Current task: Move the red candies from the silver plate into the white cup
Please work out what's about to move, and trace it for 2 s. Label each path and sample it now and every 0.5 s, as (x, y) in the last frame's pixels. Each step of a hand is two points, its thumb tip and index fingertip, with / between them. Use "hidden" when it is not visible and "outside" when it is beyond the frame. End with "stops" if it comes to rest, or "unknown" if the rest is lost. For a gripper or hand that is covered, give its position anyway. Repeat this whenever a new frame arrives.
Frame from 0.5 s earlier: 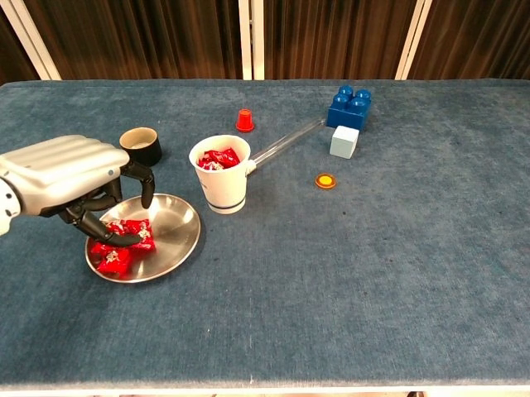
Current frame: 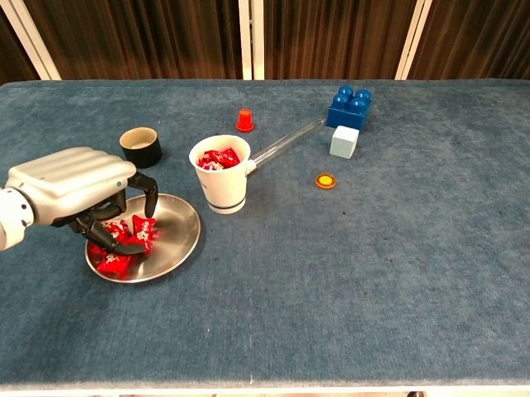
red wrapped candy: (142, 234) (140, 231) (179, 168) (213, 125) (227, 153)
robot hand: (143, 249)/(149, 215) (147, 237)/(143, 214) (186, 173)/(181, 153) (218, 128)/(213, 109) (220, 152)/(219, 131)

